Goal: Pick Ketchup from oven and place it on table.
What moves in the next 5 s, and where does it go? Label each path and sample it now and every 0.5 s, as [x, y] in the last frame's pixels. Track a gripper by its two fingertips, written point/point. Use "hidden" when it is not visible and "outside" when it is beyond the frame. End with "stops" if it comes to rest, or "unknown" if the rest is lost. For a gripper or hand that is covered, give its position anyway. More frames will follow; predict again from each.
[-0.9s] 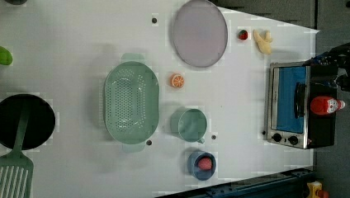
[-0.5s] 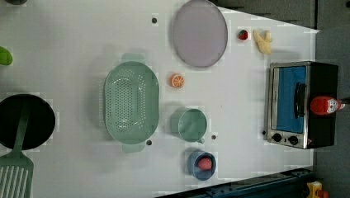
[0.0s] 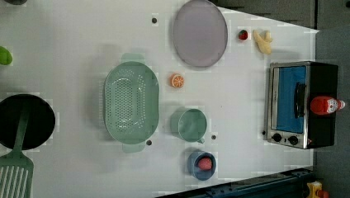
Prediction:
red ketchup bottle: [326, 105] [326, 105] [326, 105] [327, 103] [340, 103] [345, 94] [322, 75] [279, 88] [249, 93] [229, 98] [227, 98]
black robot gripper: outside outside [334, 92]/[335, 117] [321, 92]/[322, 114] outside outside [309, 63]/[321, 86] [265, 78]/[280, 97] [239, 85]/[254, 102] [223, 89]/[237, 106] [263, 61]/[277, 83]

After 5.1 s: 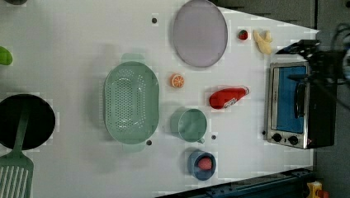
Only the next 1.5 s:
black robot gripper: [275, 53]/[288, 77] [306, 58]/[320, 84] [319, 62]/[336, 89] [324, 65]/[345, 92]

